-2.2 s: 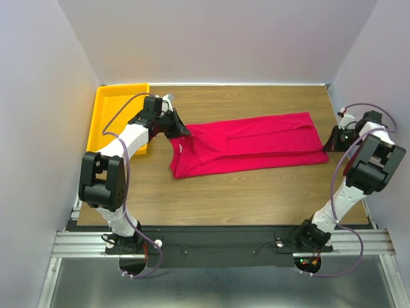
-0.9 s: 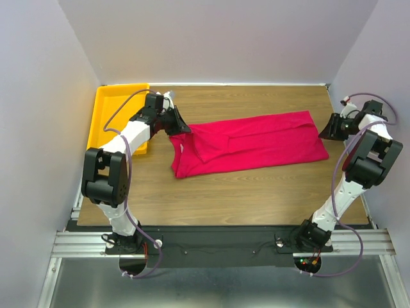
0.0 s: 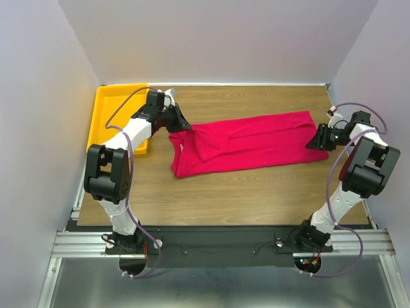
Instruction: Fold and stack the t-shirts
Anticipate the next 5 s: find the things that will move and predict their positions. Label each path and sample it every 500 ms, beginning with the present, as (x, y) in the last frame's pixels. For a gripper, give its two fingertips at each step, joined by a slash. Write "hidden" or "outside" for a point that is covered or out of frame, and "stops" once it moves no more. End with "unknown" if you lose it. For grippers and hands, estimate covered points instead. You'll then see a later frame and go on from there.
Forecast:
robot's left gripper: (191, 128)/(191, 128) (192, 128)/(192, 128) (193, 121)/(193, 121) (194, 124)/(194, 124) (185, 121)/(198, 117) (149, 116)/(168, 112) (146, 143)/(163, 138) (150, 151)/(166, 145) (151, 153)/(166, 147) stops
robot's right gripper: (306, 147)/(310, 147) (304, 150)/(308, 150) (301, 150)/(306, 150) (301, 150)/(306, 150) (291, 146)/(296, 145) (229, 148)/(231, 140) (205, 157)/(207, 150) (203, 154)/(204, 148) (200, 157)/(203, 150) (202, 155)/(204, 150) (203, 149)/(203, 149)

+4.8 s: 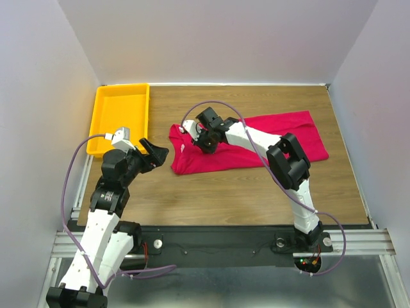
robot's left gripper: (151, 155)/(167, 149) (151, 154)/(167, 149) (152, 155)/(167, 150) (153, 155)/(168, 150) (154, 156)/(169, 151) (160, 161)/(174, 156) (174, 177)/(186, 170) (173, 170)/(180, 165) (167, 167)/(168, 166) (163, 164)/(174, 159) (145, 143)/(164, 139)
robot's right gripper: (204, 152)/(204, 152) (207, 136)/(207, 136) (214, 127)/(214, 127) (219, 124)/(219, 124) (218, 124)/(222, 119) (221, 136)/(226, 130) (255, 137)/(263, 130) (264, 143)/(272, 137) (271, 147)/(281, 141) (291, 147)/(302, 144) (278, 123)/(287, 119)

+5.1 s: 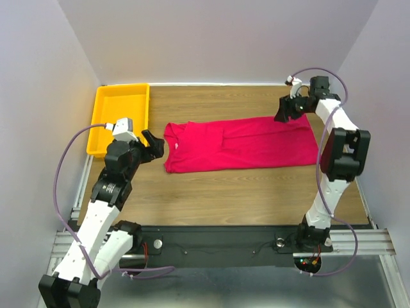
red t-shirt: (243, 143) (243, 143) (243, 143) (244, 144) (251, 149) (262, 154) (266, 157) (266, 157) (266, 157) (267, 156) (268, 153)
robot's left gripper: (144, 144)/(163, 140) (149, 151)/(167, 147) (153, 155)/(169, 151) (153, 155)/(169, 151) (162, 156)/(176, 152) (174, 158)/(186, 155) (188, 166)/(199, 161) (187, 163)/(198, 157) stops
robot's right gripper: (275, 119)/(283, 115) (296, 116)/(306, 114) (300, 121)/(310, 121) (306, 123)/(306, 123) (326, 152)/(326, 152) (335, 159)/(343, 160) (309, 125)/(319, 122) (243, 114)/(249, 111) (230, 122)/(236, 120) (230, 124)/(232, 123) (231, 120)/(231, 120)

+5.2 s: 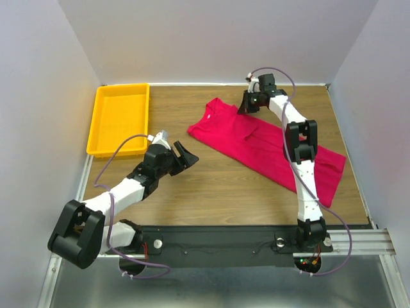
red t-shirt: (269, 151) (279, 145) (279, 145) (279, 145) (279, 145) (271, 148) (250, 155) (247, 155) (244, 155) stops
robot's left gripper: (186, 164)/(198, 158) (188, 166)/(199, 160) (225, 161)/(236, 156) (263, 181)/(269, 174) (274, 177)/(277, 173) (267, 176)/(267, 176) (221, 172)/(221, 172) (194, 164)/(204, 164) (206, 200)/(215, 203) (205, 189)/(216, 190) (197, 115)/(205, 112)
robot's right gripper: (239, 113)/(239, 113) (259, 105)/(263, 106) (277, 108)/(292, 107) (300, 121)/(319, 120) (307, 121)/(327, 122) (308, 122)/(327, 123) (304, 127)/(322, 128) (286, 142)/(299, 139) (277, 171)/(287, 164) (277, 173)/(287, 167) (274, 166)/(283, 163)

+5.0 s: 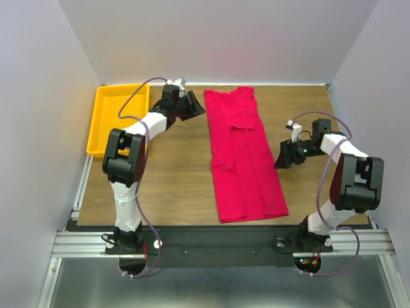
red t-shirt: (243, 155) (243, 155) (243, 155) (241, 153) (238, 152) stops
robot's left gripper: (197, 115)/(205, 111) (203, 110)/(209, 106) (209, 109)/(209, 109) (201, 104)/(201, 104) (187, 105)/(193, 102) (178, 102)/(196, 117) (211, 158)/(221, 180) (221, 177)/(226, 200) (228, 195)/(227, 218) (229, 204)/(225, 224) (229, 206)/(225, 222)
robot's right gripper: (274, 166)/(283, 163) (273, 165)/(282, 161) (273, 165)/(282, 161) (274, 164)/(283, 161) (276, 169)/(284, 161) (278, 200)/(274, 180) (272, 215)/(264, 198) (267, 220)/(259, 205) (264, 211)/(259, 195) (272, 210)/(270, 195) (275, 212)/(270, 199)

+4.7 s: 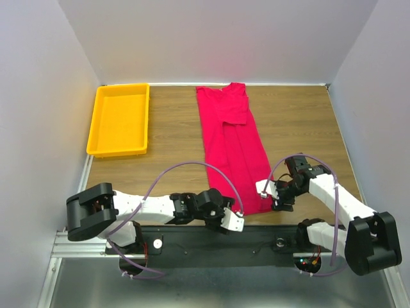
red t-shirt: (236, 150) (236, 150) (236, 150) (236, 149) (235, 148) (234, 142) (232, 132) (232, 127) stops
robot's left gripper: (229, 205)/(225, 222) (230, 208)/(227, 221) (232, 213)/(232, 213) (232, 211)/(232, 211) (232, 210)/(232, 210) (229, 188)/(229, 188) (222, 151)/(222, 151) (220, 128)/(220, 128) (217, 123)/(217, 123) stops
robot's right gripper: (274, 210)/(271, 196) (275, 213)/(270, 200) (275, 212)/(270, 199) (274, 211)/(269, 200) (270, 202)/(270, 202) (266, 186)/(266, 186) (260, 151)/(260, 151) (253, 133)/(253, 133) (251, 126)/(251, 126) stops

